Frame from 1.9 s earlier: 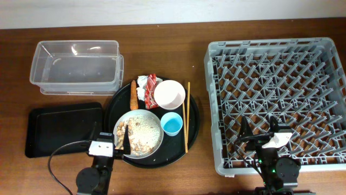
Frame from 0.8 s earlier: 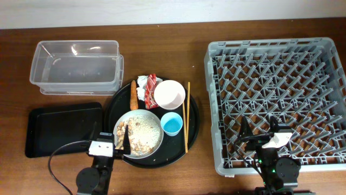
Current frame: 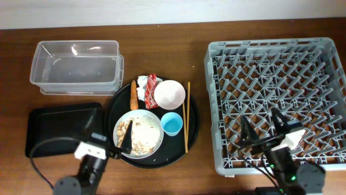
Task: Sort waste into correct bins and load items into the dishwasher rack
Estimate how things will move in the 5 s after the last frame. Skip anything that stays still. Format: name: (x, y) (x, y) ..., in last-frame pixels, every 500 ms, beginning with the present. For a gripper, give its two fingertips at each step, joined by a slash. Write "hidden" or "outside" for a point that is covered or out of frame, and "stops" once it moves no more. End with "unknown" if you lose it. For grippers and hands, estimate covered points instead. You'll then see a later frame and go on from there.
light blue cup: (171, 124) (171, 124) (171, 124) (171, 124) (170, 125) (168, 109) (166, 93) (165, 91) (165, 94) (195, 83) (273, 112)
left gripper: (96, 109)/(131, 120) (140, 93)/(159, 110) (174, 119)/(165, 133) (171, 122)/(161, 127) (169, 125)/(161, 127) (164, 106)/(160, 111) (159, 88)/(158, 95) (158, 85)/(158, 92) (160, 85)/(160, 93) (165, 88)/(165, 92) (167, 88)/(167, 91)
right gripper: (243, 115)/(274, 108) (233, 100)/(242, 111) (222, 97)/(227, 111) (222, 100)/(227, 112) (222, 100)/(227, 112) (210, 92)/(209, 106) (198, 83)/(192, 101) (183, 81)/(176, 101) (175, 84)/(167, 104) (208, 80)/(197, 95) (274, 106)/(273, 122)

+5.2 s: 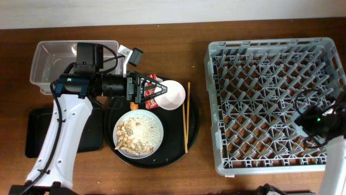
light blue cup: (304, 124) (296, 132) (295, 134) hidden (296, 134) (296, 134) (296, 134) (296, 134) hidden hidden hidden
pale pink bowl: (170, 95) (170, 95) (170, 95) (170, 95) (170, 95) (187, 86) (209, 75) (236, 66) (282, 67) (271, 70) (265, 69)
left gripper: (167, 88)/(167, 91) (167, 88)/(167, 91) (167, 88)/(167, 91) (154, 84)/(153, 89) (136, 83)/(135, 96) (133, 83)/(132, 97) stops
right gripper: (301, 116)/(304, 132) (295, 122)/(303, 140) (284, 107)/(294, 121) (217, 101)/(220, 114) (183, 91)/(189, 95) (192, 83)/(198, 86) (209, 77)/(215, 81) (233, 70)/(238, 75) (284, 64)/(289, 68) (269, 66)/(274, 69) (267, 65)/(272, 68)

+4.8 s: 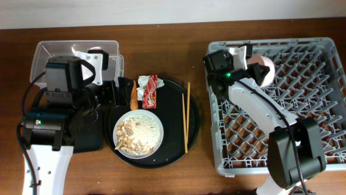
pale pink bowl: (261, 71) (269, 67) (268, 73) (256, 85) (252, 88) stops
wooden chopstick: (188, 112) (188, 112) (188, 112) (188, 112) (188, 112) (188, 112) (187, 113) (188, 111) (210, 102) (223, 100) (222, 109)
right gripper: (264, 66)/(269, 70) (270, 64)/(276, 67) (268, 69)/(272, 74) (241, 75)/(239, 88) (184, 87)/(189, 99) (181, 108)/(195, 108) (183, 111)/(190, 111) (186, 109)/(190, 109) (208, 100)/(212, 100) (212, 99)/(218, 99) (189, 113)/(198, 112)

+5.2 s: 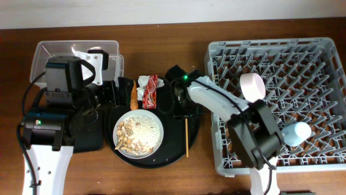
wooden chopstick: (187, 127) (188, 126) (208, 107) (224, 107) (223, 115) stops
left gripper: (133, 83)/(132, 97) (133, 83)/(132, 97) (133, 83)/(132, 97) (133, 83)/(132, 97) (133, 83)/(132, 97) (133, 83)/(132, 97) (133, 83)/(132, 97) (133, 83)/(132, 97) (136, 81)/(134, 96) (152, 73)/(150, 88) (146, 91)/(156, 96)
right gripper: (181, 117)/(191, 116) (184, 117)/(189, 116) (205, 100)/(209, 99) (212, 87)/(215, 96) (211, 98)/(216, 118) (235, 105)/(258, 114) (244, 108)/(278, 105) (233, 121)/(263, 116) stops

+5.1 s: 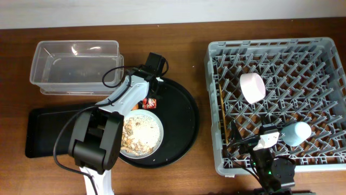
red wrapper: (150, 92) (151, 97) (121, 90) (90, 83) (69, 76) (85, 74) (98, 72) stops
crumpled white napkin: (149, 88) (149, 90) (149, 90) (149, 90) (149, 90) (149, 90) (149, 90) (147, 91) (125, 80) (97, 71) (98, 75)
orange carrot: (134, 96) (134, 96) (134, 96) (134, 96) (134, 96) (134, 96) (134, 96) (134, 96) (135, 96) (143, 94) (142, 95)
left gripper: (144, 95)/(158, 98) (148, 99)/(152, 100) (120, 90)/(121, 93) (91, 81)/(90, 85) (77, 74)/(73, 80) (119, 74)/(115, 86) (151, 79)/(151, 92) (144, 93)/(154, 96) (125, 79)/(129, 82) (104, 54)/(105, 63) (127, 86)/(139, 87)

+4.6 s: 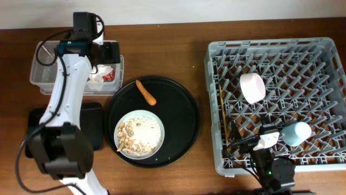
orange carrot: (146, 93) (141, 96) (143, 95) (142, 96) (121, 107) (95, 121) (86, 130) (87, 133) stops
grey plate with food scraps: (139, 134) (139, 134) (139, 134) (139, 134) (138, 134) (138, 134) (138, 134) (138, 134) (140, 129) (141, 122) (143, 115)
left gripper: (108, 52)/(108, 64) (131, 95)/(147, 93) (137, 101)/(150, 102) (140, 103)/(148, 103) (122, 112)/(123, 114) (98, 122)/(94, 128) (108, 110)/(103, 121) (151, 118)/(145, 130) (172, 128)/(164, 137) (172, 124)/(166, 130) (172, 120)/(167, 123)

